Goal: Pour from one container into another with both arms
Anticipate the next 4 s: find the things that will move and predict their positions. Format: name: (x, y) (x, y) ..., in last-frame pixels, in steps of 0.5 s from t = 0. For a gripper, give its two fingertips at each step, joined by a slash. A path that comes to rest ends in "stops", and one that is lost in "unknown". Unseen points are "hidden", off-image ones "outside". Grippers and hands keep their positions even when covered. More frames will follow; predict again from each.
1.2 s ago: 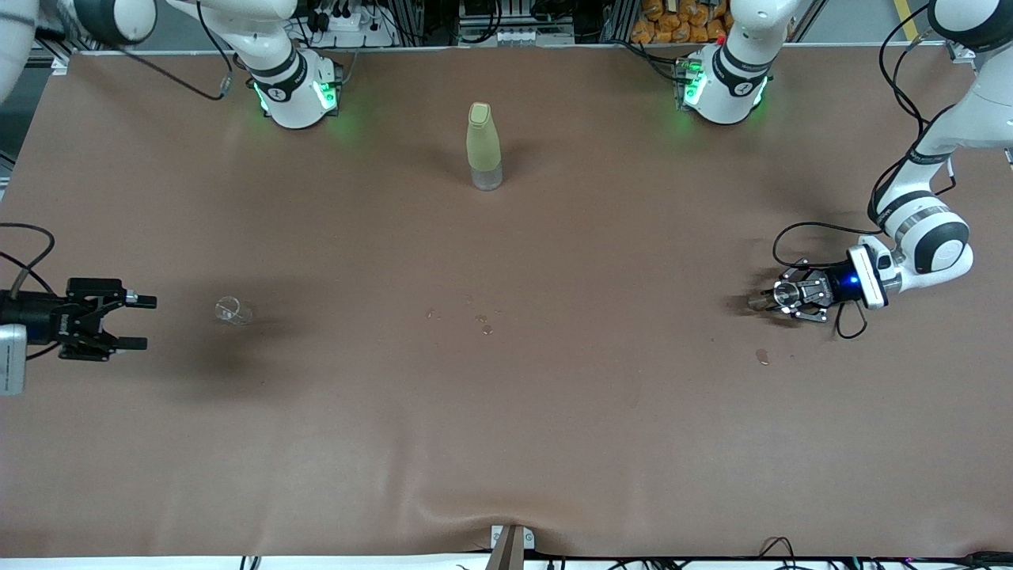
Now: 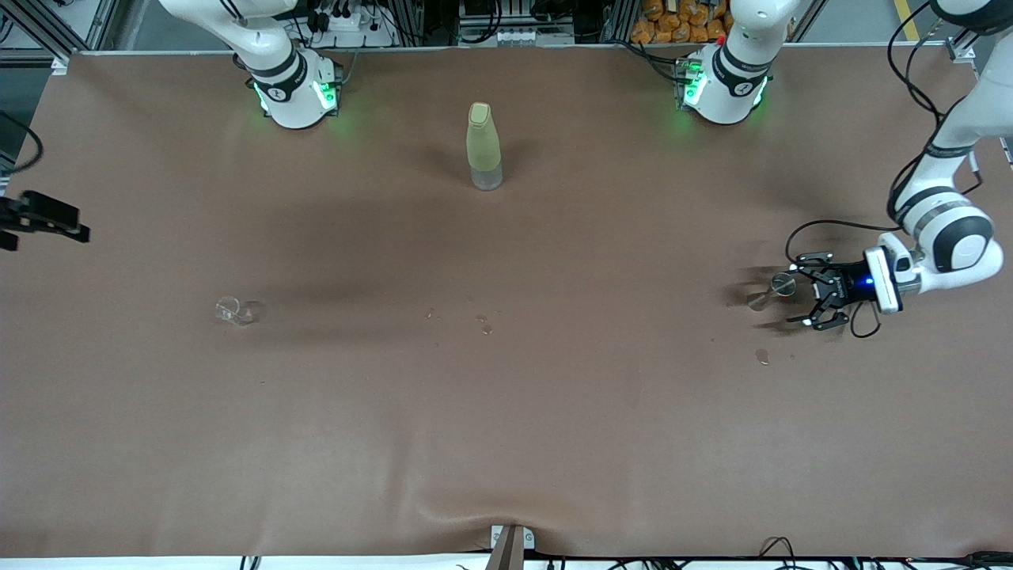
robot's left gripper: (778, 277)/(788, 319) (834, 256)/(845, 299) (923, 234)/(943, 274) (928, 242)/(976, 258) (900, 263)/(953, 252) (891, 268)/(945, 257) (888, 284)/(942, 269) (866, 291)/(919, 280) (872, 280)/(928, 271)
robot's right gripper: (18, 243)/(85, 236) (11, 211)/(73, 206) (18, 200)/(80, 197) (18, 198)/(80, 195) (19, 197)/(81, 194) (14, 198)/(78, 194) (23, 205)/(87, 200) (32, 204)/(98, 196) (30, 204)/(96, 196)

